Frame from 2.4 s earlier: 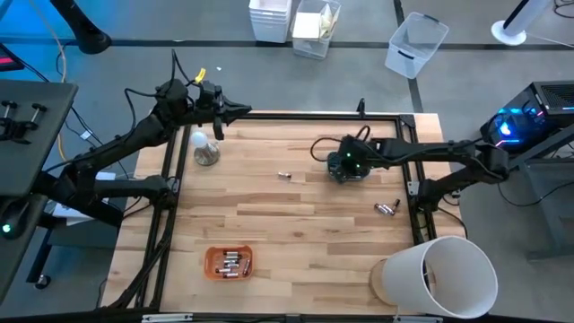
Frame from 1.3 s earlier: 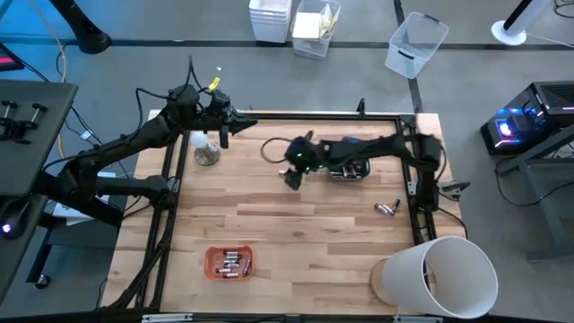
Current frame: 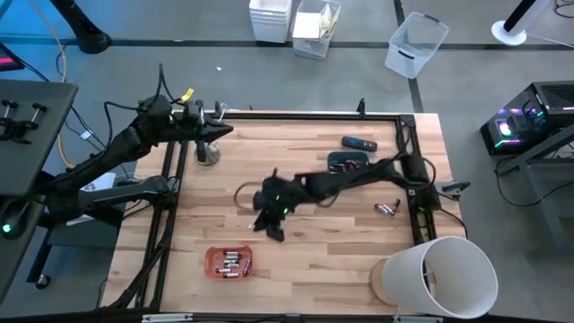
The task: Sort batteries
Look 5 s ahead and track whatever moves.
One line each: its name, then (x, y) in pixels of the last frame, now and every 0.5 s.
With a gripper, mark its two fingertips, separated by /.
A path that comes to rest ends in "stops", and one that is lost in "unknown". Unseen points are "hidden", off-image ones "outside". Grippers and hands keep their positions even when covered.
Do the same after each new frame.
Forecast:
robot's left gripper: (233, 128)/(233, 128) (235, 139)/(235, 139) (236, 139)/(236, 139) (235, 133)/(235, 133) (239, 133)/(239, 133) stops
robot's right gripper: (255, 229)/(255, 227) (227, 259)/(227, 256) (259, 238)/(260, 226) (323, 218)/(326, 207) (373, 211)/(379, 203) (376, 213)/(381, 205) (364, 205)/(365, 204) (351, 165)/(355, 162) (366, 190)/(372, 183) (371, 205)/(378, 198) (340, 169)/(348, 166)

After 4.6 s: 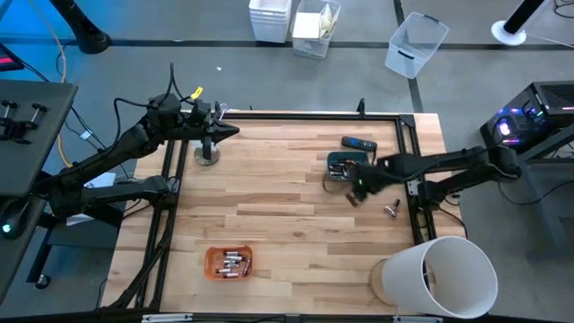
robot's left gripper: (239, 130)/(239, 130) (239, 130)/(239, 130) (239, 130)/(239, 130) (239, 133)/(239, 133) (239, 133)/(239, 133) (239, 133)/(239, 133) (238, 130)/(238, 130) (237, 124)/(237, 124) (237, 124)/(237, 124) (237, 121)/(237, 121) (237, 117)/(237, 117)
robot's right gripper: (356, 195)/(364, 189) (340, 171)/(347, 168) (345, 175)/(352, 173) (345, 173)/(347, 172) (344, 174)/(345, 173) (336, 159)/(338, 158) (272, 221)/(272, 219) (242, 256)/(241, 254) (262, 242)/(258, 231) (349, 214)/(350, 206) (385, 212)/(391, 206)

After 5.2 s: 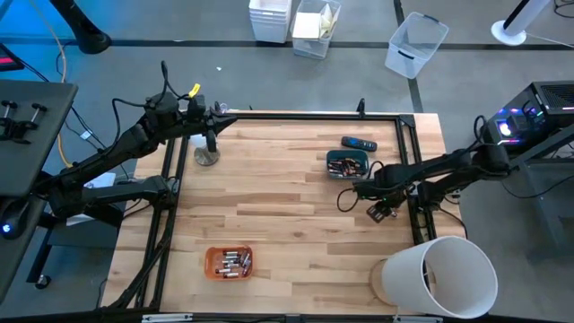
silver battery: (390, 211) (390, 212) hidden hidden hidden (240, 259) stops
robot's left gripper: (237, 117)/(237, 117) (237, 117)/(237, 117) (237, 114)/(237, 114) (237, 125)/(237, 125) (240, 132)/(240, 132) (241, 129)/(241, 129) (249, 127)/(249, 127) (255, 125)/(255, 125) stops
robot's right gripper: (388, 212)/(394, 206) (384, 215)/(389, 211) (325, 197)/(326, 195) (258, 222)/(259, 221) (230, 252)/(230, 246) (288, 219)/(289, 210) (366, 208)/(374, 205) (380, 202)/(389, 205) (385, 202)/(394, 206) (399, 206)/(407, 209) (403, 208)/(410, 211)

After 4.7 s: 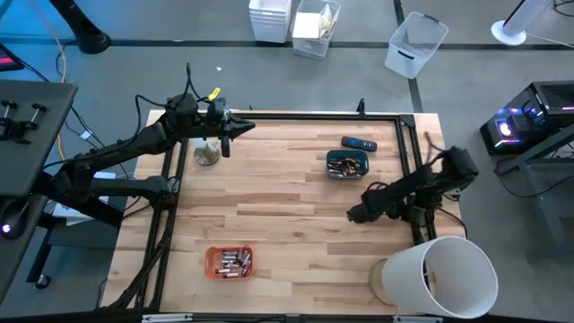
robot's left gripper: (255, 125)/(255, 125) (255, 125)/(255, 125) (255, 124)/(255, 124) (255, 124)/(255, 124) (255, 125)/(255, 125) (254, 127)/(254, 127) (251, 120)/(251, 120) (251, 121)/(251, 121) (251, 121)/(251, 121) (250, 110)/(250, 110) (254, 124)/(254, 124)
robot's right gripper: (401, 210)/(409, 213) (395, 207)/(403, 210) (377, 201)/(385, 204) (387, 173)/(393, 179) (395, 154)/(398, 161) (389, 155)/(391, 162) (391, 163)/(397, 168) (387, 165)/(394, 169) (384, 165)/(385, 165) (352, 148)/(353, 149) (339, 174)/(341, 175)

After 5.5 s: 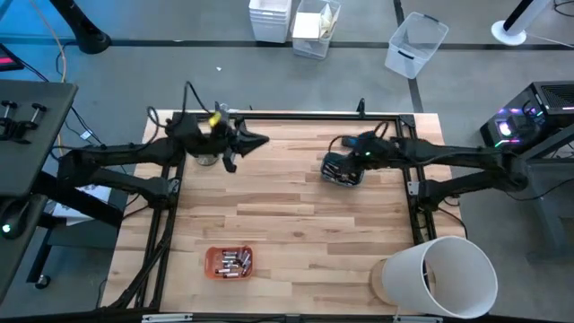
robot's left gripper: (267, 137)/(267, 137) (257, 171)/(257, 171) (233, 155)/(233, 155) (229, 167)/(229, 167) (231, 169)/(231, 169) (232, 170)/(232, 170) (233, 189)/(233, 189) (232, 189)/(232, 189) (226, 181)/(226, 181) stops
robot's right gripper: (345, 161)/(354, 159) (356, 154)/(362, 150) (331, 151)/(333, 148) (345, 157)/(345, 157) (348, 172)/(348, 172) (350, 193)/(350, 193) (351, 207)/(351, 207) (359, 196)/(359, 196) stops

